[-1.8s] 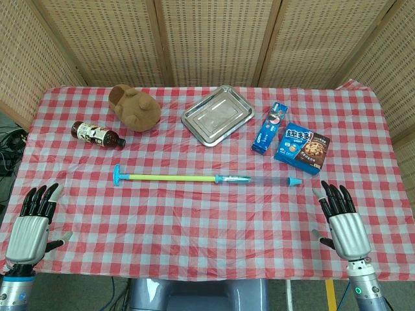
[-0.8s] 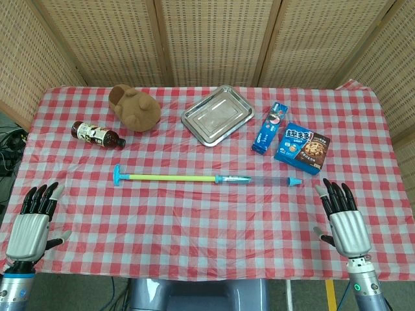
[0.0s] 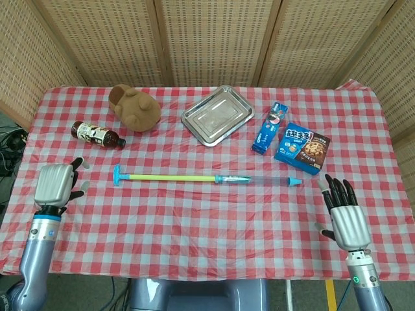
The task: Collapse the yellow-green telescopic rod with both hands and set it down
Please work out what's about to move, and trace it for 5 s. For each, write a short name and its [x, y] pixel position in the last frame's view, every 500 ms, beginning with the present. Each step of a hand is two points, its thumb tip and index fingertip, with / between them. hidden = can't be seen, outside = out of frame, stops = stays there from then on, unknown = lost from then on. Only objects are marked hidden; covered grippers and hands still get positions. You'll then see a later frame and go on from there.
yellow-green telescopic rod with blue ends: [207, 179] [207, 179] [207, 179] [207, 179] [207, 179] [207, 179] [208, 179] [211, 178] [209, 168] [208, 172] [205, 171]
left robot hand: [88, 183]/[88, 167] [114, 176]/[114, 161] [128, 176]/[128, 164] [130, 178]/[131, 168] [129, 180]/[130, 170] [130, 181]/[131, 170] [131, 182]/[133, 171] [132, 178]/[134, 167] [127, 172]/[129, 161] [122, 166]/[123, 156] [115, 165]/[117, 154]
right robot hand: [316, 224]/[319, 181] [316, 222]/[320, 180] [317, 222]/[320, 179] [318, 221]/[321, 178] [318, 221]/[321, 178] [318, 221]/[322, 178] [318, 221]/[322, 177] [317, 222]/[321, 178] [311, 221]/[317, 176] [296, 208]/[298, 169] [283, 197]/[281, 167]

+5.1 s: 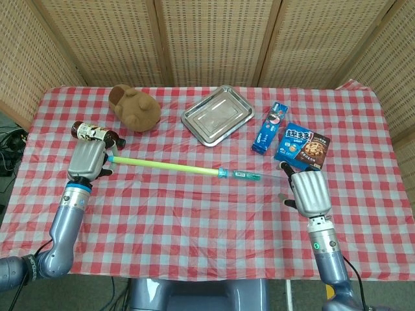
left robot hand: [114, 165]/[115, 154] [116, 164]/[118, 154] [113, 163]/[115, 154] [110, 163]/[111, 153] [109, 163]/[110, 154] [108, 165]/[109, 155] [112, 168]/[113, 158] [124, 172]/[126, 162] [138, 176]/[139, 165] [148, 176]/[151, 166] [155, 178]/[157, 168]
right robot hand: [280, 194]/[278, 167] [284, 193]/[284, 168] [293, 189]/[296, 166] [301, 187]/[303, 168] [303, 185]/[305, 171] [300, 185]/[302, 172] [290, 184]/[292, 172] [279, 185]/[281, 172] [268, 183]/[269, 170] [260, 182]/[261, 170] [256, 185]/[255, 172]

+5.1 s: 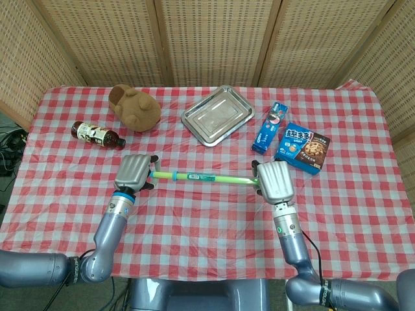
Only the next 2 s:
left robot hand: [156, 179]/[158, 169] [156, 183]/[159, 172] [148, 195]/[151, 155] [112, 205]/[111, 165] [75, 219]/[67, 180]
right robot hand: [255, 185]/[254, 173] [259, 188]/[256, 168] [274, 198]/[270, 156] [294, 209]/[293, 167] [311, 218]/[312, 176]

